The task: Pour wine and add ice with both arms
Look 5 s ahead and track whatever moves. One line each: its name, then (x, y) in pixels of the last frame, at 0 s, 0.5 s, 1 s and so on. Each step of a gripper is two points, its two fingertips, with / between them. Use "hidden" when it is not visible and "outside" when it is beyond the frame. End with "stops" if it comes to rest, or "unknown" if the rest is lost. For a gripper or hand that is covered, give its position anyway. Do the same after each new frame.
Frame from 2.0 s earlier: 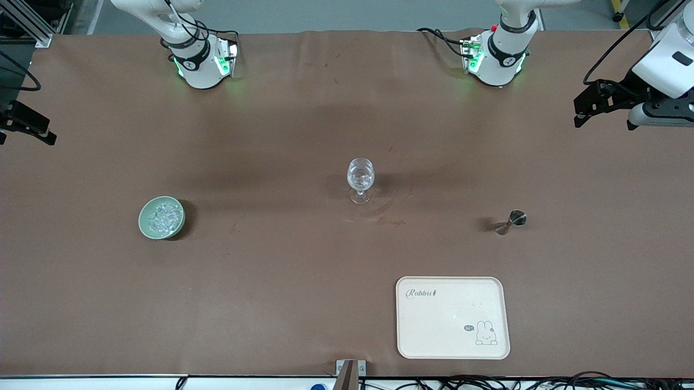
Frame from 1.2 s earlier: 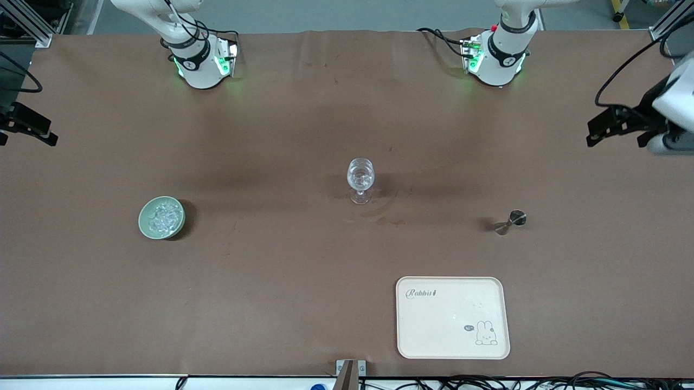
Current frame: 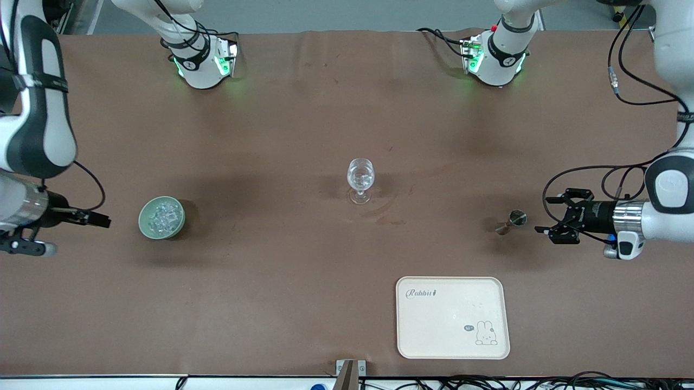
metal jigger: (512, 222) (512, 222) (512, 222) (511, 222) (510, 222) (504, 222) (496, 221) (484, 220) (449, 209) (414, 186) (394, 170)
clear ice cube: (169, 220) (169, 220) (169, 220) (169, 220) (169, 220) (149, 217) (116, 211) (81, 202) (41, 172) (29, 157) (29, 157)
robot's left gripper: (536, 228)/(546, 201) (524, 235)/(529, 208) (515, 236)/(517, 211) (509, 235)/(511, 214) (505, 233)/(507, 216) (504, 229)/(505, 219) (502, 227)/(502, 221) (478, 225)/(479, 218) (439, 214)/(441, 206) (410, 191)/(412, 184) (396, 177)/(399, 170)
robot's right gripper: (74, 218)/(106, 223) (127, 221)/(154, 224) (142, 220)/(166, 222) (153, 220)/(176, 222) (154, 220)/(175, 221) (159, 222)/(168, 222) (136, 220)/(145, 221) (76, 195)/(87, 197) (41, 166)/(53, 167) (32, 152)/(45, 154) (31, 152)/(44, 154)

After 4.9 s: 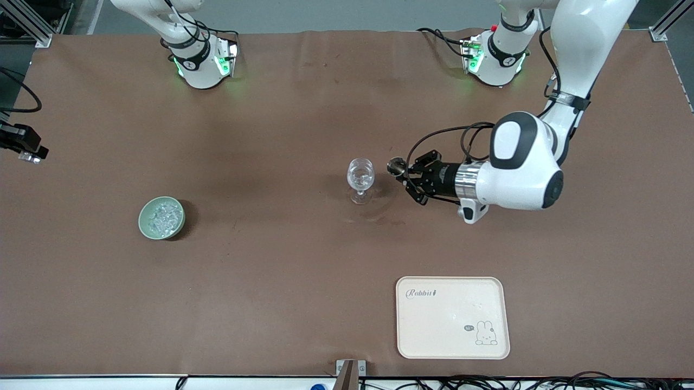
metal jigger: (396, 171) (385, 166) (377, 162) (373, 161) (374, 165) (380, 172) (405, 187) (460, 213) (515, 240) (515, 237) (507, 230)
clear ice cube: (29, 157) (25, 155) (25, 154) (30, 149) (45, 147) (66, 149) (120, 152) (223, 156) (327, 160) (353, 167) (360, 174)
robot's left gripper: (398, 178)/(401, 171) (391, 172)/(393, 165) (386, 170)/(388, 163) (383, 169)/(385, 162) (383, 170)/(384, 163) (375, 170)/(377, 163) (416, 206)/(417, 199) (472, 242)/(472, 234) (513, 248)/(511, 241) (511, 242)/(510, 235) (503, 235)/(502, 229)
robot's right gripper: (32, 152)/(45, 154) (27, 149)/(40, 151) (27, 148)/(40, 150) (33, 144)/(46, 145) (39, 142)/(52, 142) (47, 143)/(60, 143) (131, 145)/(144, 145) (258, 154)/(269, 155) (325, 155)/(335, 157) (346, 162)/(356, 163) (352, 166)/(361, 167)

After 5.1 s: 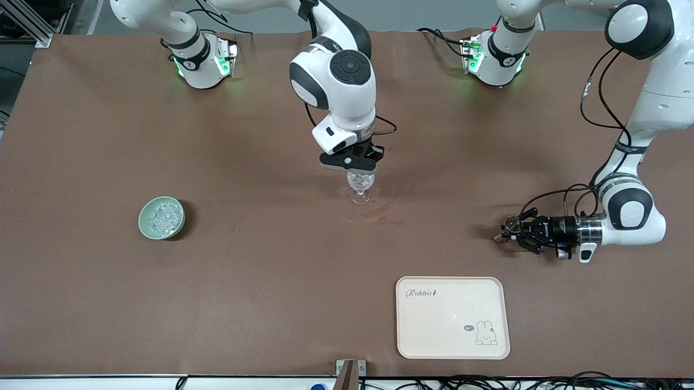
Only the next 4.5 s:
robot's left gripper: (502, 235)/(502, 228) (500, 234)/(500, 227) (499, 236)/(499, 224) (503, 240)/(503, 220) (525, 243)/(527, 216) (548, 242)/(557, 217) (544, 230)/(573, 213) (543, 193)/(584, 184) (567, 144)/(615, 141) (566, 116)/(614, 115)
robot's right gripper: (352, 166)/(361, 167) (347, 163)/(372, 167) (319, 176)/(352, 180) (158, 203)/(198, 213) (43, 186)/(88, 194) (23, 144)/(72, 148) (14, 131)/(64, 134) outside/(48, 134) outside/(44, 133) outside/(41, 133)

